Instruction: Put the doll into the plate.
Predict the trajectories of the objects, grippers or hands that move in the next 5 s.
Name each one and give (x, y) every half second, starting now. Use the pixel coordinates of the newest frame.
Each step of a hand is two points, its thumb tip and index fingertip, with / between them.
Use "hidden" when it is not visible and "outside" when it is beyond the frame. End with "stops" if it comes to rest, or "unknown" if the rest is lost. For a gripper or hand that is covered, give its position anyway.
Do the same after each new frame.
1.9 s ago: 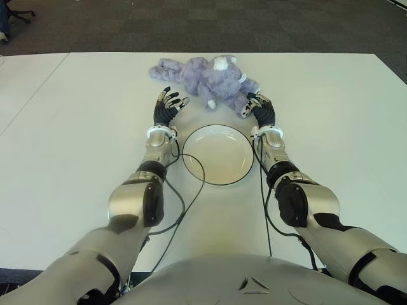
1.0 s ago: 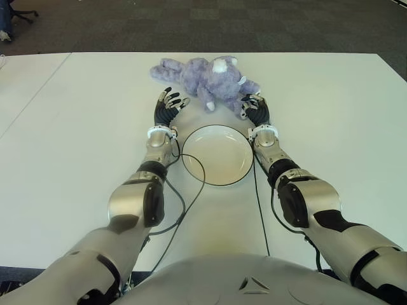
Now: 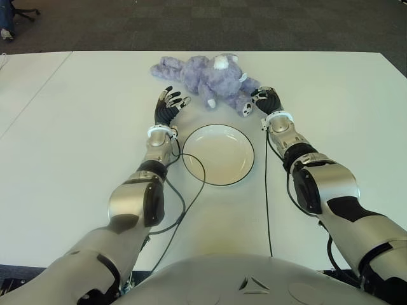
right robot hand: (254, 101)/(251, 94) (262, 111)/(260, 105) (275, 115)/(273, 109) (284, 112)/(283, 103) (284, 101)/(289, 82) (277, 95)/(283, 72) (266, 90)/(269, 68) (257, 89)/(257, 67) (252, 96)/(252, 76) (247, 104)/(247, 85) (244, 110)/(243, 93)

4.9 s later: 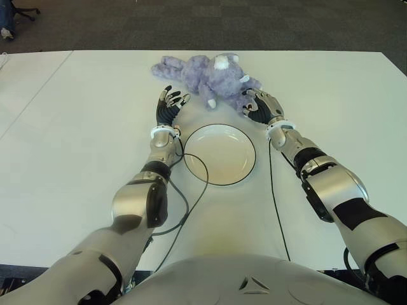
purple plush rabbit: (211, 79) (211, 80) (211, 81) (211, 81) (213, 82) (217, 85) (221, 86) (222, 81) (222, 76) (223, 69) (221, 63)
right robot hand: (244, 110)/(242, 93) (245, 112)/(245, 95) (245, 113)/(247, 97) (245, 113)/(247, 97) (249, 113)/(250, 97) (258, 113)/(256, 98) (267, 106)/(261, 92) (271, 94)/(267, 81) (275, 83)/(273, 69) (279, 65)/(273, 52) (279, 47)/(269, 35)

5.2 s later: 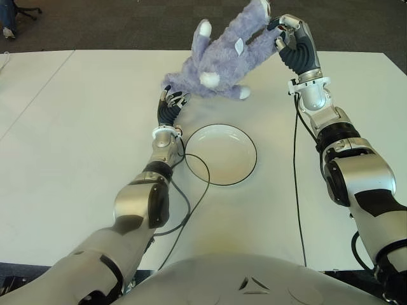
purple plush rabbit: (221, 62) (225, 66) (228, 70) (232, 100) (228, 110) (226, 112) (226, 113) (226, 113) stops
right robot hand: (279, 39)/(268, 27) (276, 35)/(264, 20) (276, 33)/(262, 16) (275, 42)/(260, 25) (274, 46)/(258, 30) (272, 51)/(254, 40) (269, 57)/(249, 51) (265, 63)/(244, 60) (256, 65)/(240, 61) (245, 82)/(238, 37) (244, 87)/(238, 35)

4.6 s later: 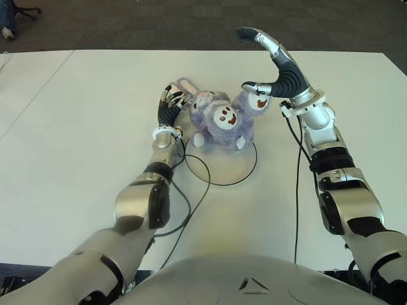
right robot hand: (242, 86)/(237, 31) (244, 88)/(238, 36) (247, 89)/(239, 41) (251, 79)/(249, 41) (258, 71)/(257, 42) (264, 69)/(263, 44) (268, 71)/(268, 44) (271, 70)/(274, 40) (270, 82)/(275, 56) (263, 112)/(265, 99) (258, 123)/(256, 113)

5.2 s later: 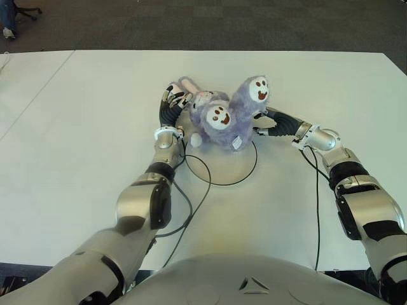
purple plush rabbit: (225, 114) (222, 115) (222, 115) (222, 115) (222, 115) (222, 115) (220, 116) (216, 119) (212, 122) stops
right robot hand: (254, 130)/(254, 116) (255, 125)/(256, 116) (254, 122)/(257, 113) (254, 119)/(258, 110) (255, 116)/(259, 107) (258, 112)/(260, 98) (256, 111)/(248, 86) (250, 114)/(237, 84) (243, 120)/(230, 89) (238, 123)/(226, 93) (238, 124)/(225, 95)

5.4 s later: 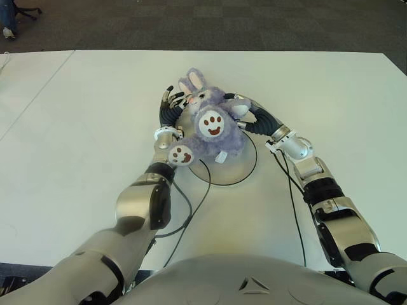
purple plush rabbit: (211, 125) (209, 125) (207, 126) (208, 127) (210, 129) (213, 128) (216, 128) (220, 136) (223, 141) (225, 142) (228, 147)
right robot hand: (237, 124)/(224, 96) (234, 123)/(220, 96) (230, 121)/(216, 95) (229, 118)/(218, 94) (228, 112)/(222, 91) (230, 110)/(223, 89) (232, 108)/(225, 88) (237, 113)/(228, 90) (241, 118)/(231, 93) (242, 120)/(232, 95) (243, 125)/(231, 101)

